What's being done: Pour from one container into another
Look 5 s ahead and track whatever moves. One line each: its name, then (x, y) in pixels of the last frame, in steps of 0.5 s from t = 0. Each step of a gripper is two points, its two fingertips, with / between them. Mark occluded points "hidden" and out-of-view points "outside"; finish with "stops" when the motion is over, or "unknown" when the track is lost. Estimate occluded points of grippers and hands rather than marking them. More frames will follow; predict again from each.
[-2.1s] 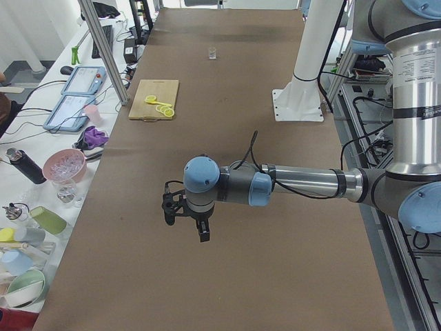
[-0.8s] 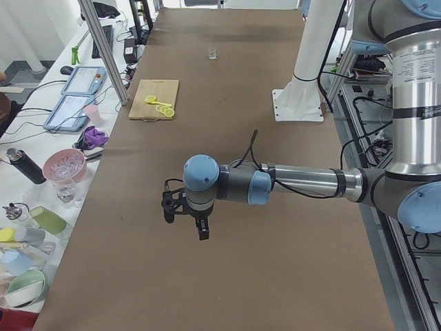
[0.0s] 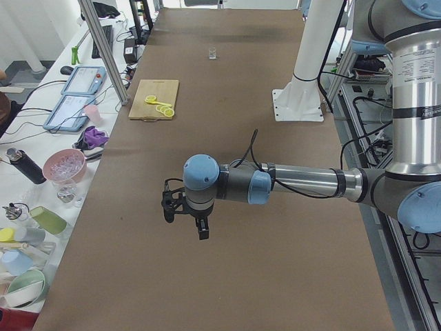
robot's left gripper: (202, 234)/(198, 209) (202, 233)/(198, 208) (200, 231)/(196, 205) (200, 226)/(196, 201) (197, 192)/(194, 171) (196, 148)/(190, 131) (209, 128)/(203, 114) (223, 123)/(217, 109) (240, 128)/(233, 115) (240, 138)/(234, 124) (228, 143)/(223, 129)
robot's right gripper: (222, 6)/(222, 0) (220, 6)/(219, 2) (216, 10)/(214, 5) (217, 18)/(212, 13) (215, 22)/(209, 17) (216, 25)/(207, 20) (218, 27)/(209, 24) (218, 27)/(210, 25) (217, 28)/(208, 26) (212, 32)/(204, 30) (211, 36)/(202, 33)

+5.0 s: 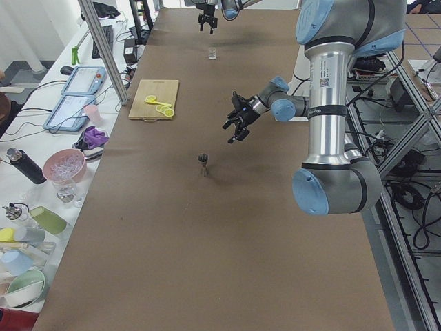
robot's left gripper: (228, 143)/(224, 129) (229, 146)/(224, 133) (235, 150)/(230, 136) (235, 161)/(230, 147) (230, 164)/(225, 150) (227, 165)/(223, 151) (222, 167)/(218, 153) (218, 170)/(214, 156) (212, 170)/(208, 157) (209, 172)/(204, 157) (208, 175)/(204, 160)
robot's right gripper: (211, 36)/(202, 32) (212, 42)/(202, 38) (220, 45)/(210, 41) (221, 43)/(212, 39) (219, 46)/(210, 42) (221, 46)/(211, 42) (222, 46)/(213, 42) (223, 48)/(213, 44) (222, 50)/(211, 47) stops

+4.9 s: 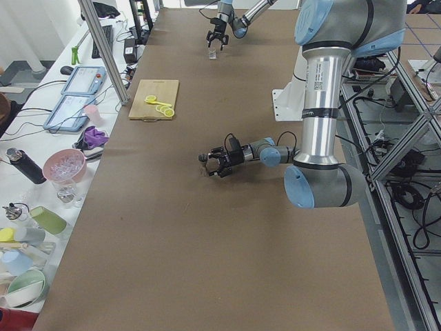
steel jigger: (204, 165) (204, 165) (204, 165) (204, 165) (204, 165) (204, 165) (204, 165) (203, 158) (202, 146) (201, 135) (204, 120)
robot's left gripper: (208, 174)/(204, 159) (208, 175)/(203, 161) (206, 174)/(202, 160) (204, 173)/(200, 162) (203, 173)/(200, 163) (202, 172)/(199, 163) (200, 170)/(199, 165) (201, 167)/(200, 164) (199, 158)/(198, 155) (198, 139)/(198, 136) (199, 127)/(200, 124)

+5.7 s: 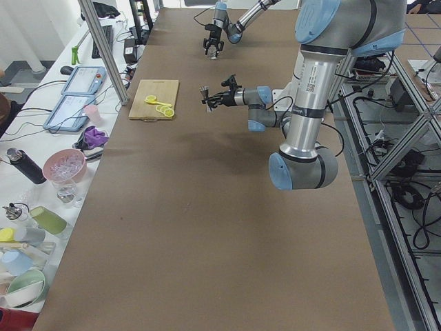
steel jigger: (207, 99) (209, 86) (212, 85) (215, 86) (216, 86) (214, 86) (214, 85) (221, 84) (228, 82) stops
small clear glass cup: (212, 53) (212, 53) (212, 53) (212, 53) (212, 53) (211, 53) (210, 52) (205, 51) (201, 51) (202, 48) (206, 46)
robot's left gripper: (203, 102)/(204, 101) (205, 88)/(207, 87) (206, 86)/(209, 86) (211, 88)/(214, 88) (213, 88)/(216, 88) (210, 87)/(213, 86) (210, 88)/(213, 87) (215, 87)/(218, 86) (227, 83)/(230, 82) (228, 82)/(232, 81) (224, 83)/(227, 82)
robot's right gripper: (216, 58)/(207, 56) (216, 58)/(207, 56) (216, 58)/(208, 57) (216, 59)/(209, 58) (215, 59)/(209, 58) (215, 59)/(209, 58) (214, 58)/(208, 57) (209, 58)/(202, 56) (204, 57)/(197, 56) (204, 53)/(197, 53) (211, 51)/(204, 51)

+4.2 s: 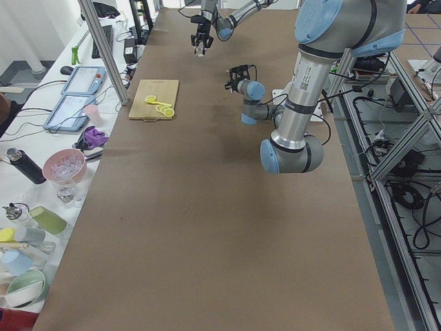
small clear glass cup: (199, 50) (203, 47) (208, 45) (214, 43) (218, 46) (222, 49) (224, 52) (224, 55) (225, 58) stops
robot's left gripper: (229, 82)/(232, 82) (227, 82)/(230, 81) (224, 83)/(227, 82) (223, 84)/(226, 83) (221, 83)/(224, 83) stops
robot's right gripper: (203, 56)/(196, 55) (206, 53)/(199, 52) (214, 50)/(206, 50) (219, 49)/(211, 48) (223, 54)/(215, 53) (227, 58)/(219, 56) (228, 59)/(220, 58) (229, 62)/(221, 61) (230, 65)/(221, 64) stops

